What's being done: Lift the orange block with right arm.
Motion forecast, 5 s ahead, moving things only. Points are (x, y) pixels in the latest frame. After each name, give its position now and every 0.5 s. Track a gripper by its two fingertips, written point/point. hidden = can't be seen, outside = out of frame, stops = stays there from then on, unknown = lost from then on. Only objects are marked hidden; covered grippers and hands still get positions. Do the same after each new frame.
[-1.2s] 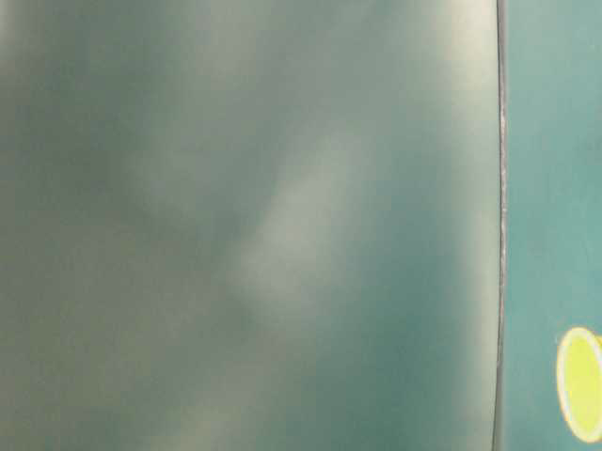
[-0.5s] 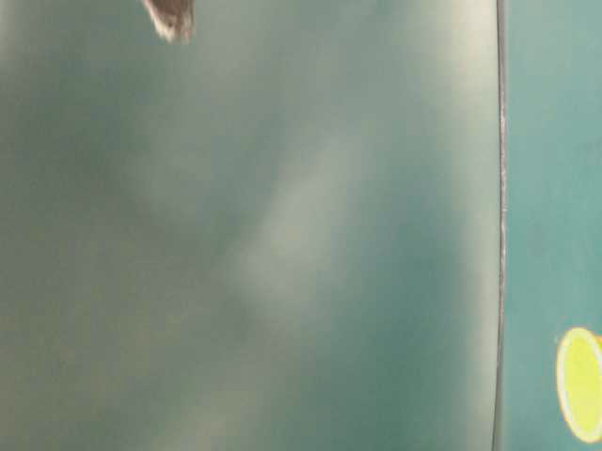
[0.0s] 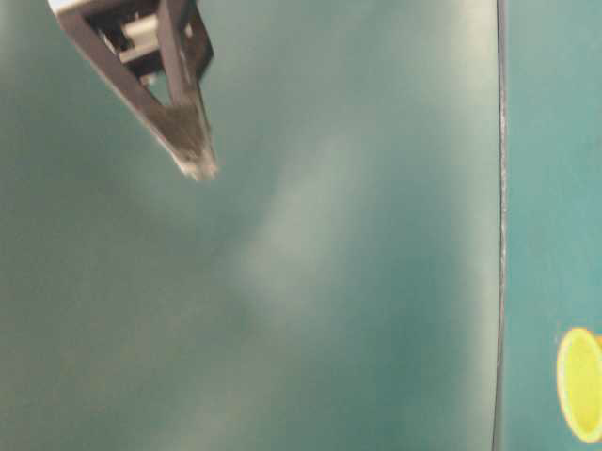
black robot gripper: (198, 178)/(211, 176) (281, 309)/(264, 308) (386, 414)/(334, 415) outside outside outside outside outside outside outside outside

